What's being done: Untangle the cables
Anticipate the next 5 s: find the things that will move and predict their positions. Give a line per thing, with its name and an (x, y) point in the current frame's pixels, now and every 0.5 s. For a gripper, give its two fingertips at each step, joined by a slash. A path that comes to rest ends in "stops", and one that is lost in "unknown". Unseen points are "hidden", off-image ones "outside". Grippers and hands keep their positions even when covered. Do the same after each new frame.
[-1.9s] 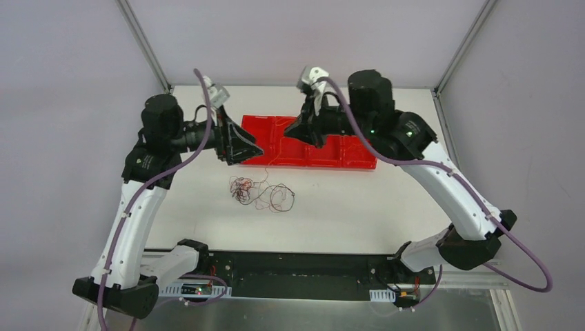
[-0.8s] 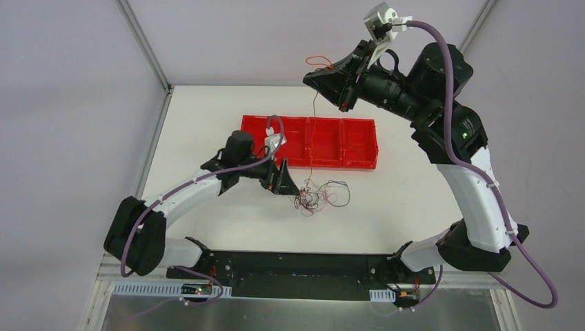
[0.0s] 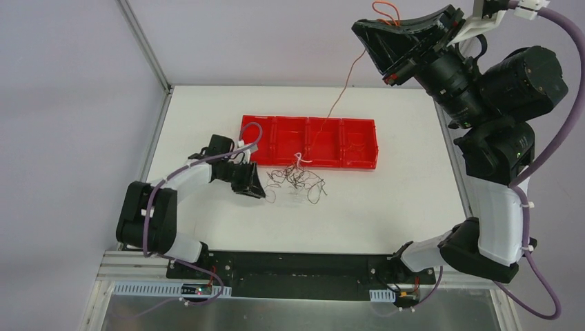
orange cable: (340, 96) (332, 123) (325, 119) (332, 105) (328, 103) (338, 111) (335, 132) (338, 142) (388, 136) (444, 129) (404, 135)
dark brown cable: (297, 180) (326, 194) (318, 191) (305, 189) (283, 190) (272, 193) (280, 194) (281, 196) (260, 197) (237, 197) (229, 197)
thin pink cable: (282, 186) (325, 215) (324, 213) (309, 208) (289, 207) (264, 212) (264, 211) (264, 210) (247, 210) (227, 210) (222, 210)
thin pink cable: (305, 183) (327, 199) (317, 198) (304, 198) (282, 199) (277, 206) (283, 207) (283, 207) (267, 206) (249, 204) (243, 205)
thin white cable: (299, 180) (324, 200) (316, 200) (302, 201) (284, 202) (276, 207) (279, 208) (280, 208) (262, 207) (243, 206) (236, 206)
robot's left gripper: (261, 194)/(266, 194) (273, 178)/(283, 193) (313, 162)/(324, 179) (294, 187)/(300, 190) (261, 199)/(266, 200) (229, 184)/(239, 187) (221, 184)/(225, 186) (274, 170)/(285, 188) (275, 188)/(275, 189) (219, 193)/(220, 193) (227, 184)/(228, 185)
robot's right gripper: (355, 22)/(355, 22) (311, 61)/(312, 61) (305, 57)/(305, 57) (337, 12)/(337, 12) (370, 12)/(370, 12) (395, 17)/(395, 16) (384, 52)/(384, 52) (377, 73)/(377, 73) (408, 56)/(408, 56) (472, 39)/(472, 39) (408, 82)/(408, 82)

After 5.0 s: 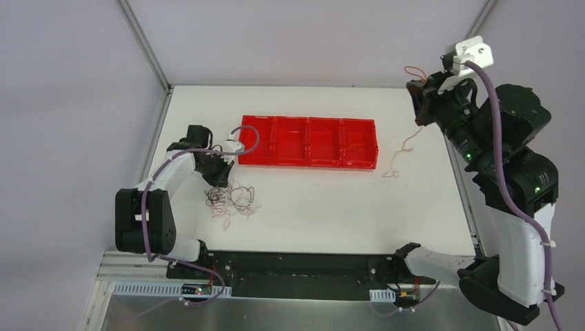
orange cable: (409, 133) (316, 185) (319, 203) (306, 210) (306, 212) (309, 213) (309, 209) (324, 150) (347, 135) (356, 140) (357, 148)
robot's left gripper: (227, 184)/(227, 185) (232, 162)/(240, 168) (233, 165)/(242, 170) (233, 168)/(242, 172) (233, 167)/(243, 170) (234, 168)/(244, 170) (233, 170)/(243, 173) (233, 169)/(244, 173) (233, 170)/(244, 174) (233, 172)/(244, 176) (225, 188)/(236, 197)
robot's right gripper: (409, 82)/(409, 82) (349, 135)/(349, 135) (324, 178)/(324, 178) (302, 204)/(312, 188) (301, 213)/(309, 193) (283, 223)/(289, 201) (293, 200)/(293, 200) (337, 112)/(337, 112) (354, 109)/(354, 109) (359, 117)/(359, 117) (354, 131)/(366, 123)

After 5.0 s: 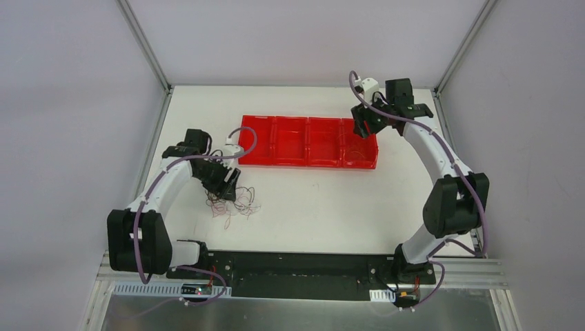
dark brown cable: (229, 197) (232, 197) (237, 198) (239, 198) (239, 198) (243, 198) (243, 198) (243, 198) (256, 198) (293, 198) (293, 198)
thin pink cable: (222, 210) (224, 212) (230, 216) (231, 217) (233, 218) (235, 218) (236, 218) (236, 218) (241, 219) (261, 213) (262, 213)
thin pink cable: (243, 205) (245, 206) (251, 207) (252, 207) (254, 206) (257, 205) (258, 205) (258, 205) (270, 204) (308, 202) (308, 198)
thin white cable: (236, 206) (236, 206) (240, 208) (242, 208) (243, 208) (246, 208) (247, 208) (247, 208) (259, 208) (298, 205) (299, 205)
robot's left gripper: (224, 189)/(235, 198) (233, 203)/(238, 209) (241, 204)/(243, 207) (242, 203)/(245, 206) (243, 203)/(245, 205) (248, 201)/(249, 202) (248, 202)/(249, 202) (249, 202)/(249, 202) (261, 202)/(261, 202) (300, 188)/(305, 193) (255, 198)/(261, 209)
robot's right gripper: (354, 131)/(366, 123) (342, 129)/(352, 121) (325, 137)/(335, 129) (323, 135)/(330, 129) (333, 132)/(333, 132) (358, 136)/(358, 136) (353, 148)/(353, 148) (351, 145)/(357, 140) (352, 133)/(369, 122) (353, 142)/(370, 135) (323, 189)/(336, 182)

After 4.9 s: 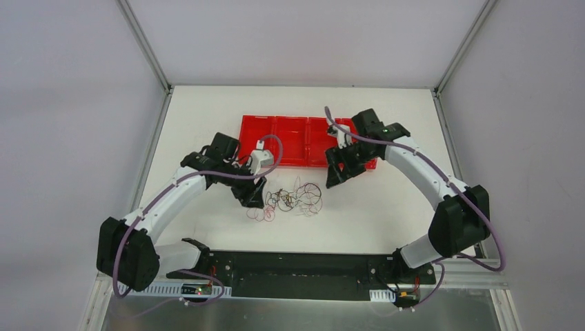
dark brown cable: (293, 198) (293, 198) (293, 197) (294, 193) (294, 192) (296, 192) (296, 192) (299, 192) (308, 196) (317, 201) (319, 201)
thin pink cable: (261, 213) (264, 211) (263, 205) (235, 184) (221, 173) (234, 170) (236, 171) (235, 165) (240, 155) (246, 134) (174, 59)
thin pink cable: (307, 198) (312, 199) (319, 199) (347, 197) (366, 197) (346, 198) stops
robot's left gripper: (257, 193)/(264, 205) (256, 209)/(261, 227) (252, 205)/(253, 206) (217, 181)/(218, 181) (208, 168)/(209, 168) (227, 164)/(228, 164) (229, 163)/(229, 163) (227, 156)/(228, 156) (211, 129)/(211, 129) (200, 94)/(200, 94) (182, 53)/(183, 53)
robot's right gripper: (327, 186)/(340, 180) (306, 199)/(318, 191) (323, 197)/(324, 196) (358, 200)/(358, 200) (379, 203)/(383, 200) (319, 177)/(332, 161) (266, 179)/(276, 162) (250, 176)/(253, 166) (290, 196)/(290, 196) (322, 200)/(322, 200) (332, 205)/(332, 205)

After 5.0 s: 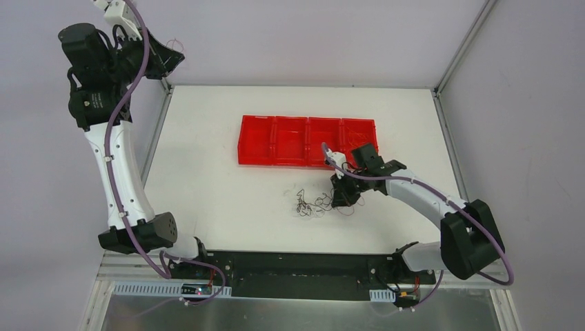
dark brown cable: (319, 201) (319, 201) (319, 201) (319, 200) (321, 194) (314, 198) (314, 198) (314, 198) (310, 198) (286, 197) (287, 190)
thin pink cable: (173, 58) (224, 98) (240, 107) (254, 125) (257, 141) stops
thin pink cable: (347, 200) (347, 200) (347, 200) (347, 200) (348, 198) (348, 198) (348, 198) (348, 199) (349, 199) (363, 193) (397, 167)
thin white cable: (303, 203) (303, 203) (303, 203) (303, 203) (303, 203) (303, 205) (303, 205) (303, 205) (297, 206) (257, 213) (246, 211)
robot's left gripper: (182, 53)/(183, 53) (230, 79)/(231, 79) (247, 81)/(248, 81) (249, 116)/(250, 116) (243, 122)/(256, 124) (243, 125)/(257, 129) (256, 138)/(269, 144) (293, 187)/(301, 201) (301, 203)/(303, 208) (238, 199)/(239, 200) (220, 202)/(221, 202)
robot's right gripper: (332, 205)/(332, 205) (331, 202)/(331, 202) (328, 198)/(328, 198) (328, 197)/(328, 197) (317, 176)/(318, 176) (345, 184)/(356, 178) (359, 196)/(369, 192) (358, 199)/(360, 198) (360, 200)/(360, 200) (389, 191)/(389, 191) (436, 150)/(436, 150)

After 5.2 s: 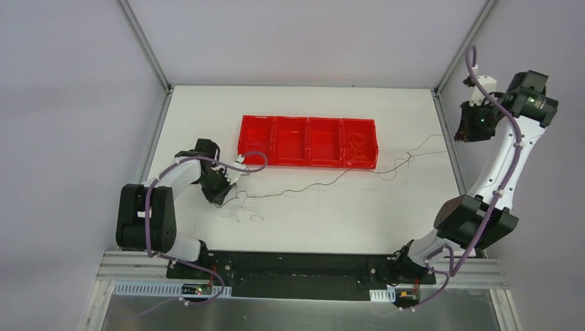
dark brown cable: (288, 187) (292, 185) (280, 186) (263, 187) (257, 188) (253, 192) (245, 200) stops
thin pink cable: (411, 156) (448, 134) (412, 135) (356, 139) (336, 137) (335, 125) (342, 100) (295, 101) (263, 110) (248, 123) (256, 112)
robot's left gripper: (218, 202)/(218, 203) (213, 202)/(213, 203) (211, 192)/(217, 201) (251, 159)/(260, 185) (299, 163)/(305, 183) (294, 180)/(294, 181) (260, 193)/(264, 212) (227, 149)/(247, 158) (200, 144)/(222, 141) stops
robot's right gripper: (457, 138)/(457, 138) (493, 121)/(493, 121) (451, 118)/(451, 118) (373, 126)/(373, 126) (354, 121)/(354, 121) (357, 115)/(357, 115) (364, 92)/(364, 92) (305, 97)/(305, 97) (263, 103)/(263, 103) (263, 121)/(263, 121) (266, 100)/(266, 100)

